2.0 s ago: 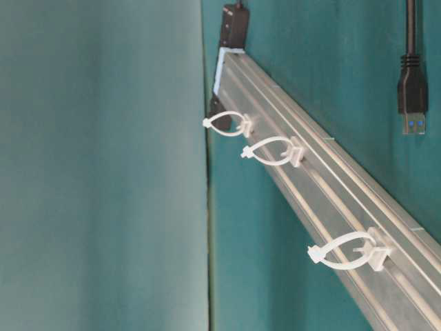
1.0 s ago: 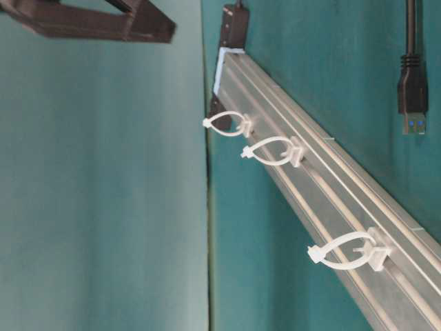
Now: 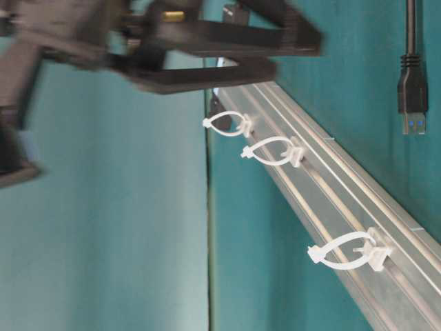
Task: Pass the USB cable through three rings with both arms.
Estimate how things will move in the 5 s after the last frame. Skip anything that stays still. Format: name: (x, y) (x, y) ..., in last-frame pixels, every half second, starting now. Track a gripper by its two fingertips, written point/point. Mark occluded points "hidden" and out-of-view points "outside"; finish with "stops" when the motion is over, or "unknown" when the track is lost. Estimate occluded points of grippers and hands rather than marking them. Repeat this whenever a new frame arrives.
black USB cable: (412, 80) (412, 80) (412, 80) (414, 80) (418, 79) (330, 70) (172, 56) (89, 47) (126, 46) (166, 49) (193, 54)
left gripper: (321, 43)/(276, 70) (367, 34)/(320, 62) (413, 25)/(364, 54) (440, 22)/(398, 47) (438, 29)/(416, 41) (349, 29)/(338, 32) (197, 23)/(191, 22) (113, 23)/(110, 21) (140, 33)/(137, 36) (171, 48)/(168, 54) (199, 54)/(195, 61)

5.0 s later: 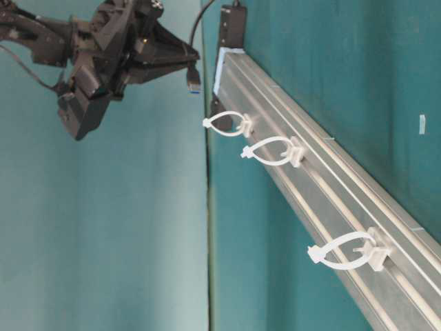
black USB cable: (194, 54) (207, 63) (215, 70) (222, 76) (226, 85) (227, 91) stops
left gripper: (199, 54)/(196, 61) (212, 68)/(208, 75) (223, 82)/(219, 89) (233, 94)/(229, 102) (236, 103)/(232, 110) (237, 114)/(232, 120) stops
right gripper: outside outside outside outside outside (45, 282)/(72, 287) (118, 224)/(135, 227) (191, 166)/(199, 166) (227, 136)/(227, 139) (237, 126)/(232, 136) (237, 132)/(234, 136)

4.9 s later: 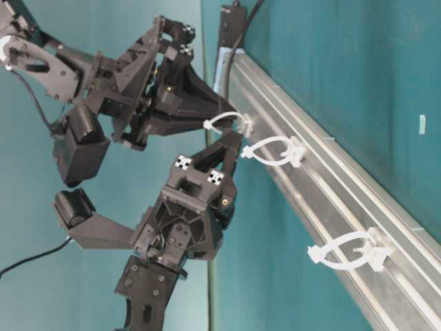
black USB cable: (227, 91) (227, 91) (232, 95) (230, 97) (229, 99) (229, 99) (229, 100) (228, 101) (224, 100) (229, 93) (233, 88)
left gripper: (237, 114)/(232, 121) (237, 114)/(232, 121) (244, 98)/(213, 128) (236, 94)/(207, 125) (233, 98)/(209, 125) (237, 114)/(222, 131) (240, 130)/(234, 137) (237, 133)/(232, 139) (236, 127)/(231, 133) (249, 119)/(244, 124) (256, 113)/(251, 120)
right gripper: (237, 132)/(234, 136) (237, 132)/(234, 136) (243, 138)/(239, 141) (239, 144)/(235, 147) (236, 148)/(232, 151) (232, 150)/(228, 154) (229, 152)/(225, 156) (231, 158)/(214, 164) (241, 197)/(233, 215) (181, 278)/(189, 290) outside

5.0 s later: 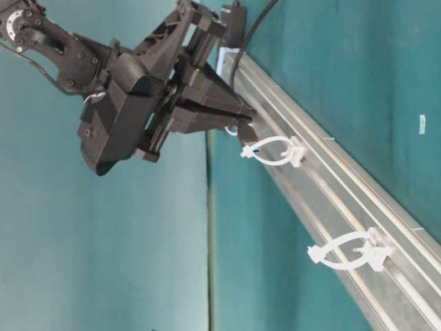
black USB cable: (233, 88) (235, 88) (236, 88) (238, 91) (240, 94) (241, 98) (243, 106) (243, 112) (244, 117) (244, 122) (244, 124)
left gripper: (256, 113)/(252, 120) (260, 114)/(256, 121) (265, 116)/(260, 123) (270, 120)/(265, 127) (275, 124)/(270, 131) (279, 129)/(274, 136) (283, 135)/(277, 142) (282, 139)/(277, 146) (282, 142)/(276, 149) (281, 145)/(275, 152) (281, 146)/(274, 153)

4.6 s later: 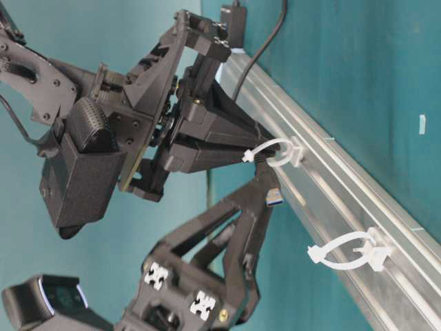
black USB cable: (244, 123) (244, 124) (245, 125) (245, 128) (245, 131) (244, 150) (247, 152) (247, 152) (249, 148) (246, 145) (254, 144)
left gripper: (280, 146)/(274, 153) (281, 146)/(275, 153) (281, 146)/(275, 152) (284, 125)/(265, 148) (289, 99)/(254, 142) (261, 114)/(223, 152) (267, 171)/(225, 201) (290, 179)/(251, 205) (284, 185)/(278, 191) (280, 183)/(274, 190) (292, 182)/(285, 188)
right gripper: (269, 174)/(265, 186) (274, 168)/(269, 178) (280, 162)/(274, 169) (286, 168)/(280, 174) (292, 177)/(286, 183) (285, 210)/(278, 215) (278, 211)/(272, 216) (278, 211)/(272, 216) (283, 202)/(276, 208) (294, 206)/(272, 225) (192, 298)/(216, 300)

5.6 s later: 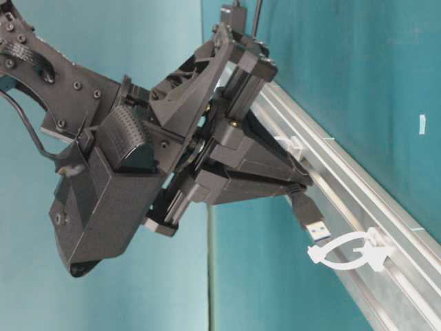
black USB cable: (265, 143) (273, 153) (283, 167) (294, 188) (303, 204) (302, 204) (302, 203) (303, 203) (305, 203) (305, 203) (309, 200)
left gripper: (312, 182)/(305, 189) (324, 192)/(316, 200) (336, 207)/(328, 214) (352, 227)/(343, 235) (368, 241)/(358, 250) (367, 239)/(358, 248) (366, 237)/(357, 247) (366, 237)/(357, 246) (367, 236)/(358, 246) (371, 229)/(355, 247) (389, 189)/(333, 252)
right gripper: outside outside outside outside outside (356, 317)/(344, 330) (368, 295)/(355, 313) (383, 272)/(370, 290) (390, 267)/(378, 277) (390, 268)/(379, 278) (389, 276)/(377, 285)

